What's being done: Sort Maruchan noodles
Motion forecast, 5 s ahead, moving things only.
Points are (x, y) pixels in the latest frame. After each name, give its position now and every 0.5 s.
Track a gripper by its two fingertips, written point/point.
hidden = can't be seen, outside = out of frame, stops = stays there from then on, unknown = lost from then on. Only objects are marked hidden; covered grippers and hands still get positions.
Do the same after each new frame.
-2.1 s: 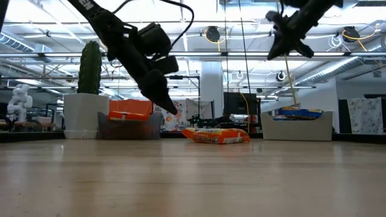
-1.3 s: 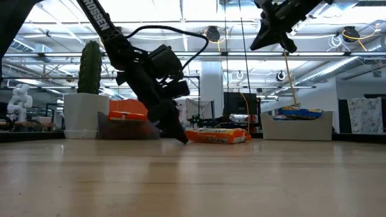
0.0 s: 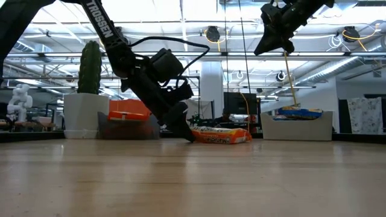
orange Maruchan noodle packet: (220, 135) (215, 122) (201, 103) (184, 83) (164, 81) (151, 89) (142, 100) (136, 108) (134, 109) stops
robot's left gripper: (193, 140)/(194, 140) (196, 110)/(196, 110) (190, 89)/(190, 89) (175, 65)/(175, 65) (154, 68)/(154, 68) (139, 77)/(139, 77) (130, 90)/(130, 90) (125, 100)/(125, 100) (111, 111)/(116, 111) (113, 107)/(118, 106) (106, 95)/(116, 94)
robot's right gripper: (256, 53)/(256, 53) (256, 53)/(256, 53) (253, 51)/(253, 51) (253, 50)/(253, 50) (247, 43)/(247, 43) (245, 40)/(245, 40) (245, 44)/(245, 44) (244, 46)/(244, 46) (244, 46)/(244, 46) (242, 45)/(242, 45) (241, 43)/(241, 43)

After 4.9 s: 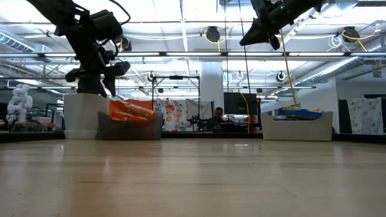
robot's left gripper: (108, 97)/(115, 96) (123, 75)/(131, 72) (126, 55)/(128, 54) (130, 39)/(131, 37) (117, 13)/(117, 13) (112, 22)/(112, 20) (105, 22)/(105, 22) (112, 50)/(112, 50) (111, 72)/(111, 72) (106, 85)/(106, 85) (105, 85)/(105, 85)
robot's right gripper: (241, 44)/(241, 44) (241, 43)/(241, 43) (237, 36)/(237, 36) (228, 17)/(228, 17) (227, 9)/(227, 9) outside (231, 19)/(231, 19) (257, 46)/(257, 46) (270, 65)/(270, 65) (277, 69)/(277, 69) (284, 66)/(284, 66)

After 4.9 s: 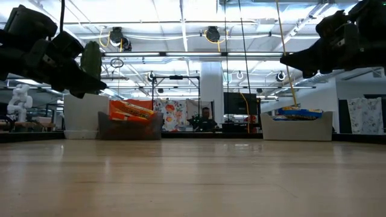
robot's left gripper: (106, 86)/(106, 86) (103, 80)/(103, 80) (100, 72)/(100, 72) (100, 72)/(100, 72) (100, 72)/(100, 72) (96, 62)/(96, 62) (91, 61)/(91, 61) (88, 49)/(88, 49) (91, 53)/(91, 53) stops
robot's right gripper: (282, 66)/(282, 66) (287, 61)/(287, 62) (293, 48)/(293, 48) (298, 60)/(298, 60) (301, 61)/(301, 61) stops

